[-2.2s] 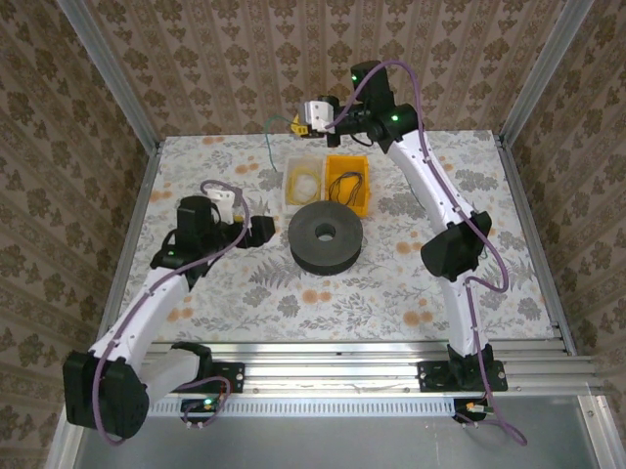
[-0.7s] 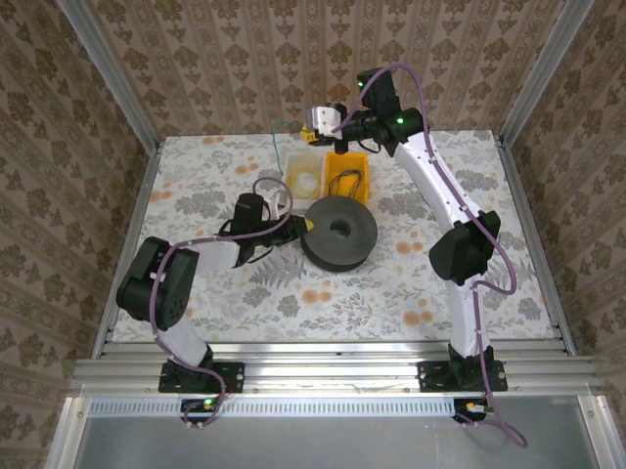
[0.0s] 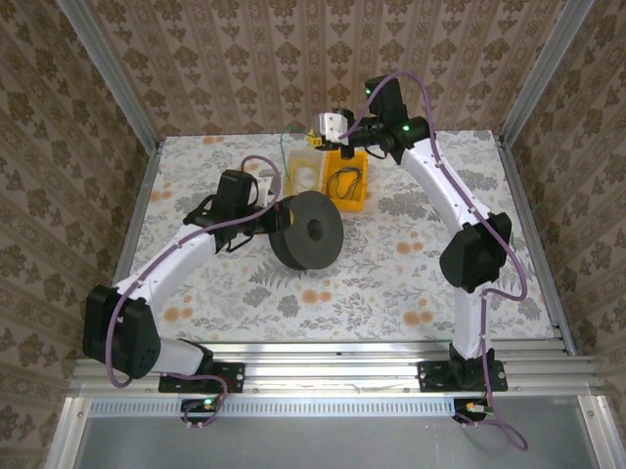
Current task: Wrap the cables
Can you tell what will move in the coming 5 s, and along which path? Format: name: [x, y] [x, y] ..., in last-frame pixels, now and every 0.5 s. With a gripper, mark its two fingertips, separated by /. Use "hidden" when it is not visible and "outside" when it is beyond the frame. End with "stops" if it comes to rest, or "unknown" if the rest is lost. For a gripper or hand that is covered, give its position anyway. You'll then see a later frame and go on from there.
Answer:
dark grey cable spool: [306, 231] [293, 229] [282, 233] [284, 228] [285, 224] [285, 222] [285, 223] [284, 226] [282, 229] [280, 232] [278, 236]
thin green cable: [416, 178] [423, 180] [430, 181] [433, 181] [433, 178] [431, 166] [426, 168] stops
robot's left gripper: [290, 219]/[291, 218] [295, 214]/[296, 214] [291, 218]/[291, 219] [290, 214]/[292, 215] [289, 206]/[300, 209] [256, 192]/[286, 204] [229, 220]/[266, 230] [242, 233]/[272, 240] [244, 232]/[276, 240] [243, 232]/[272, 237] [250, 222]/[273, 223]
robot's right gripper: [309, 140]/[309, 138] [316, 141]/[316, 140] [325, 143]/[325, 142] [328, 142]/[328, 141] [329, 140]/[329, 139] [342, 103]/[342, 102] [313, 161]/[313, 160] [311, 182]/[311, 181] [308, 193]/[308, 192] [309, 199]/[309, 198] [309, 202]/[309, 201]

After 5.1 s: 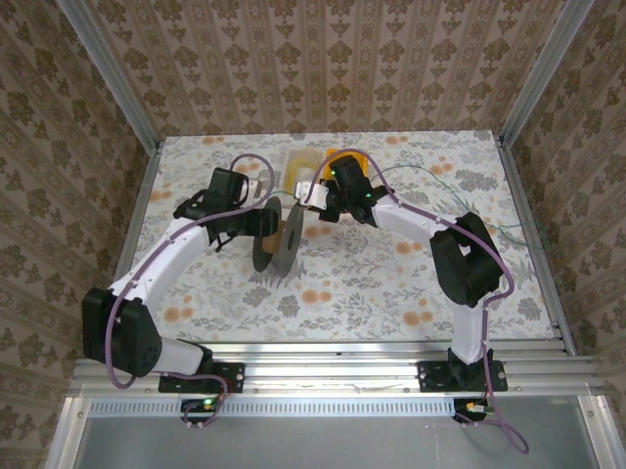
dark grey cable spool: [278, 236] [277, 239] [276, 241] [277, 242] [279, 242] [277, 236] [275, 234] [264, 222] [253, 209] [246, 196] [244, 192]
thin green cable: [423, 169] [422, 171] [421, 173] [420, 173] [419, 172] [419, 168] [417, 170] [402, 180] [386, 190] [376, 184] [370, 174]
robot's left gripper: [250, 222]/[273, 224] [253, 223]/[276, 225] [257, 222]/[272, 223] [265, 221]/[267, 221] [265, 221]/[268, 221] [264, 212]/[267, 213] [263, 210]/[265, 211] [257, 200]/[259, 201] [237, 186]/[240, 187] [226, 168]/[228, 168] [226, 168]/[228, 169]
robot's right gripper: [309, 202]/[309, 201] [307, 204]/[307, 202] [303, 205]/[303, 204] [303, 206]/[303, 205] [305, 205]/[305, 204] [306, 184]/[306, 183] [305, 188]/[306, 187] [305, 189]/[305, 188] [334, 186]/[339, 173] [341, 192]/[348, 176] [350, 191]/[365, 165]

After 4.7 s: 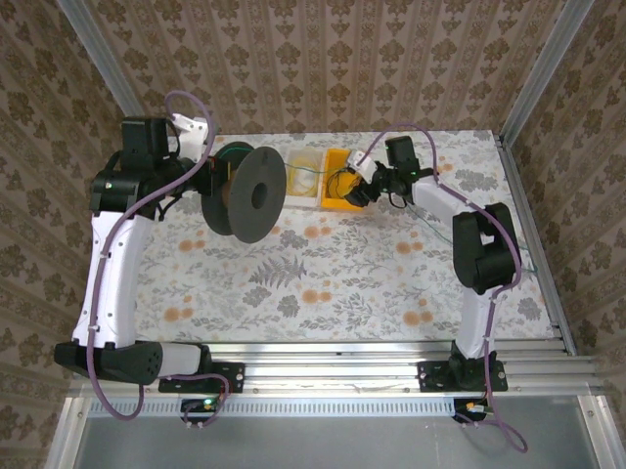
dark grey cable spool: [244, 191] [244, 192] [245, 192] [243, 183] [251, 162] [261, 138] [272, 114] [281, 145] [289, 169] [279, 162] [264, 147]
thin green cable: [372, 180] [368, 170] [368, 166] [365, 158] [354, 174] [341, 197] [328, 220] [336, 174] [342, 136] [334, 124] [316, 77]
robot's left gripper: [225, 168]/[227, 168] [226, 168]/[229, 169] [226, 168]/[228, 169] [221, 161]/[224, 161] [222, 124]/[224, 124] [220, 103]/[222, 102] [252, 98]/[255, 98] [267, 124]/[269, 125] [276, 147]/[279, 149] [267, 141]/[269, 142] [237, 119]/[239, 121]
robot's right gripper: [345, 192]/[354, 173] [350, 186]/[365, 159] [357, 177]/[373, 156] [371, 171]/[371, 170] [359, 180]/[360, 179] [326, 224]/[326, 223] [303, 222]/[303, 221] [310, 159]/[310, 158] [323, 122]/[324, 121] [316, 123]/[317, 121] [359, 110]/[362, 106]

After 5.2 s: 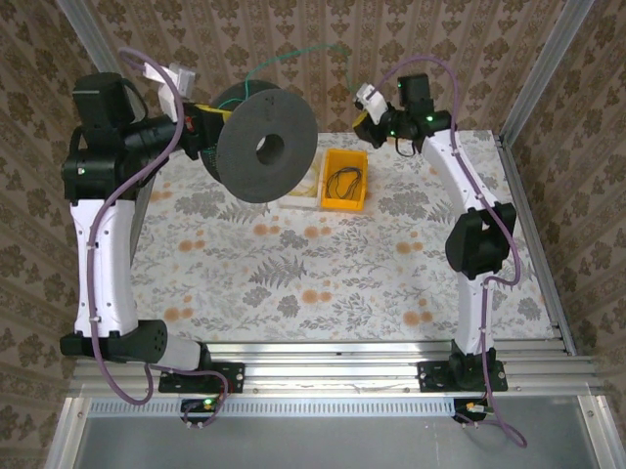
dark grey cable spool: [259, 141] [258, 135] [257, 133] [257, 132] [257, 131] [256, 128] [250, 112] [238, 77] [227, 56] [219, 55] [231, 73]
thin green cable: [308, 51] [319, 70] [324, 78] [326, 80] [323, 73] [313, 63] [311, 65] [312, 75] [306, 91] [288, 119] [276, 147]
robot's left gripper: [231, 116]/[233, 117] [228, 108]/[229, 109] [229, 108]/[230, 108] [229, 108]/[230, 108] [228, 107]/[230, 107] [227, 104]/[229, 105] [225, 100]/[227, 101] [209, 66]/[210, 67] [184, 38]/[186, 38] [184, 43]/[186, 42] [202, 59]/[205, 58]
robot's right gripper: [354, 126]/[356, 123] [363, 145]/[374, 128] [380, 156]/[401, 129] [376, 158]/[397, 136] [371, 148]/[392, 126] [365, 143]/[380, 126] [370, 135]/[370, 135] [368, 156]/[368, 155] [354, 191]/[354, 191] [315, 239]/[315, 238] [305, 258]/[305, 257]

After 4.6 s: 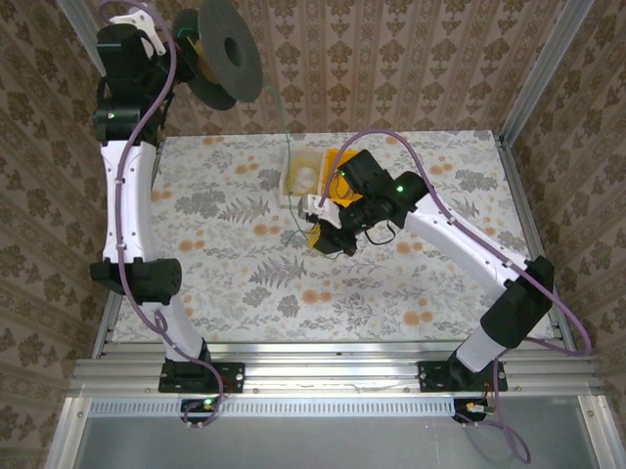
dark grey cable spool: [217, 55] [235, 77] [255, 112] [258, 142] [261, 172] [260, 172] [249, 108] [238, 74] [245, 61] [258, 78] [273, 95]
thin green cable: [285, 124] [274, 152] [281, 175] [300, 148] [319, 122] [327, 114] [308, 91] [287, 90] [261, 97] [268, 107] [276, 123]
robot's left gripper: [186, 46]/[188, 45] [210, 67]/[213, 66] [239, 94]/[241, 94] [256, 142]/[258, 143] [256, 163]/[258, 165] [244, 155]/[246, 157] [212, 85]/[213, 86] [191, 49]/[192, 50] [211, 46]/[213, 46] [231, 61]/[234, 61] [249, 72]/[252, 73]
robot's right gripper: [310, 248]/[310, 247] [308, 255]/[307, 253] [351, 169]/[351, 166] [378, 41]/[379, 39] outside [431, 15]/[432, 14] [392, 85]/[393, 85] [347, 134]/[348, 133] [288, 170]/[288, 169] stops

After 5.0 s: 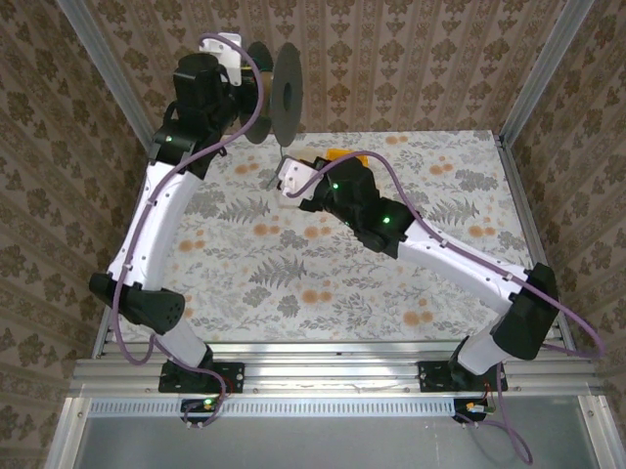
dark grey cable spool: [272, 94] [287, 108] [299, 116] [304, 118] [310, 123] [298, 119] [294, 122] [291, 122] [291, 129] [309, 144] [313, 135]
thin green cable: [276, 122] [284, 129] [293, 127] [304, 126] [310, 140] [299, 140] [297, 140] [300, 142] [309, 141] [328, 126] [330, 114]
robot's left gripper: [247, 71]/[249, 72] [265, 83]/[268, 83] [282, 91]/[285, 92] [290, 94]/[293, 95] [299, 94]/[301, 95] [288, 90]/[290, 92] [288, 95]/[290, 97] [283, 92]/[285, 94] [287, 102]/[290, 104] [305, 123]/[308, 125] [299, 117]/[301, 119]
robot's right gripper: [293, 168]/[294, 167] [286, 161]/[287, 159] [299, 134]/[300, 132] [308, 133]/[314, 122] [313, 159]/[325, 133] [317, 153]/[332, 130] [340, 134]/[341, 132] [358, 121]/[359, 119] [365, 106]/[367, 105] [379, 62]/[380, 61] [367, 55]/[368, 55]

